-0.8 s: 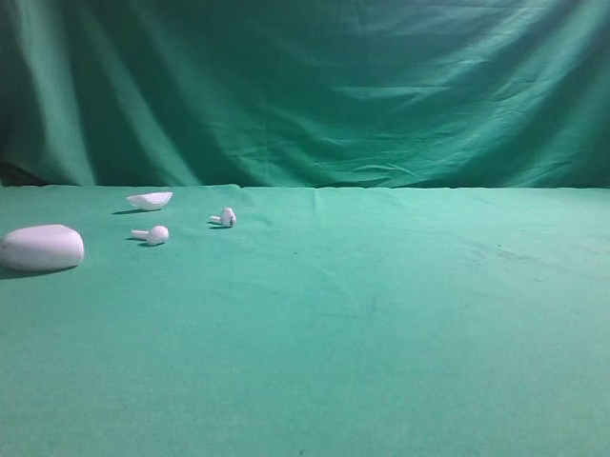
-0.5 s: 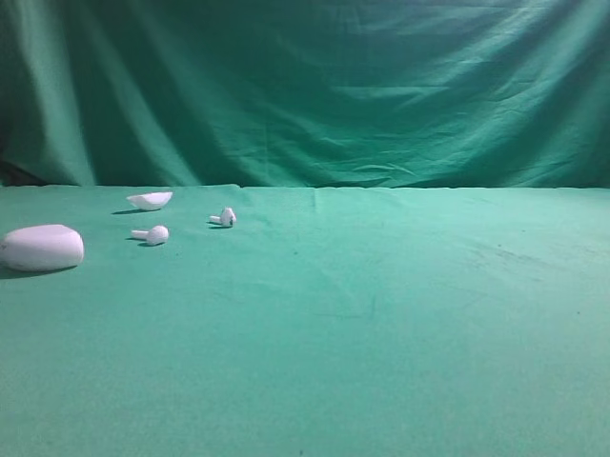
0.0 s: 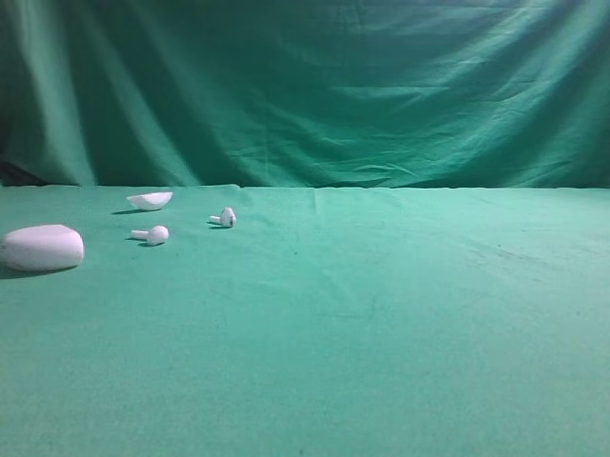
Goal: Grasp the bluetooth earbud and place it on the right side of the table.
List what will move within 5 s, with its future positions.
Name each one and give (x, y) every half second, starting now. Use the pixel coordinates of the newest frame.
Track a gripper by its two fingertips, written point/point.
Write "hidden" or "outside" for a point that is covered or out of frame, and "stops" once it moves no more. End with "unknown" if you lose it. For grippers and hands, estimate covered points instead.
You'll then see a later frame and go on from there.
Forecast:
white bluetooth earbud: (224, 218) (224, 218) (224, 218) (224, 218) (224, 218) (224, 218) (224, 218) (225, 214) (230, 189) hidden hidden
black robot gripper: outside outside outside (430, 41)/(442, 43) (327, 85)/(341, 86) (231, 157)/(262, 155) (203, 217)/(254, 211) (220, 222)/(249, 219) (222, 194)/(241, 194) outside outside

